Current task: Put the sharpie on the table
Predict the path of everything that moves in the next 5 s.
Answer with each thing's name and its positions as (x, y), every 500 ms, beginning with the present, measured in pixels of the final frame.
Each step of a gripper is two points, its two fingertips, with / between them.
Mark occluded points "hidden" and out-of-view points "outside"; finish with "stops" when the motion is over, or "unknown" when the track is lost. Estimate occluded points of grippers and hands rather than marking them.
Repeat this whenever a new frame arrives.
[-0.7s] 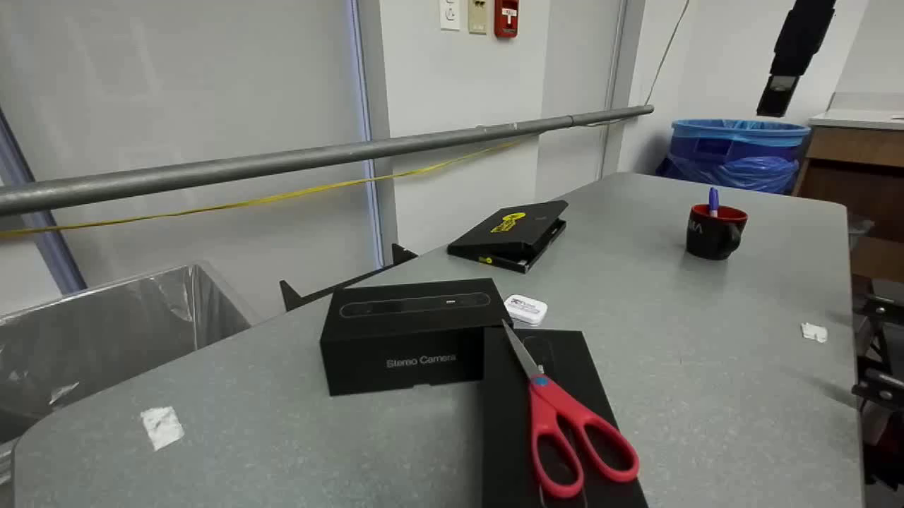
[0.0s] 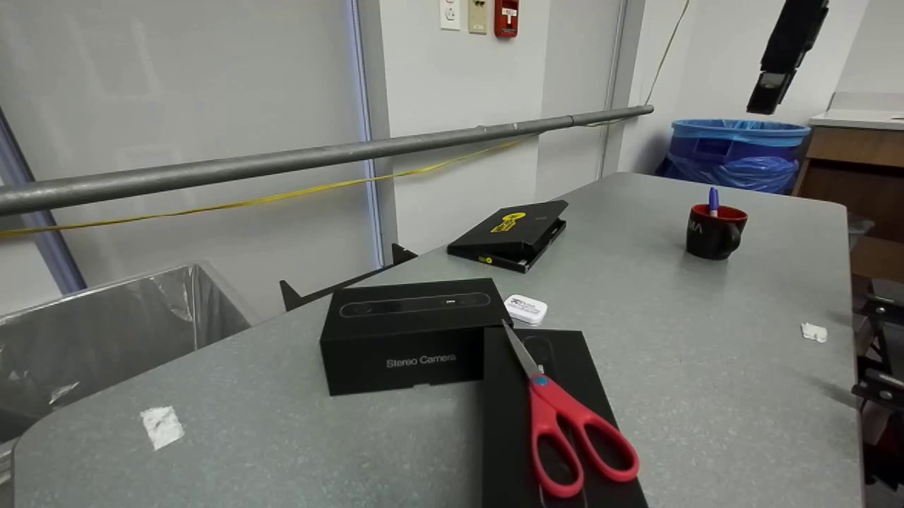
blue-capped sharpie marker: (715, 220) (715, 220) (715, 220) (715, 220) (715, 220) (715, 220) (716, 221) (718, 222) (722, 216) (734, 193) (734, 198)
black robot gripper: (757, 113)/(766, 111) (750, 129)/(773, 128) (742, 145)/(780, 144) (734, 157)/(783, 157) (723, 158)/(774, 160) (709, 168)/(763, 169) (698, 186)/(746, 187) (699, 205)/(733, 207) (711, 199)/(724, 198) (721, 176)/(734, 174) (718, 177)/(733, 175)

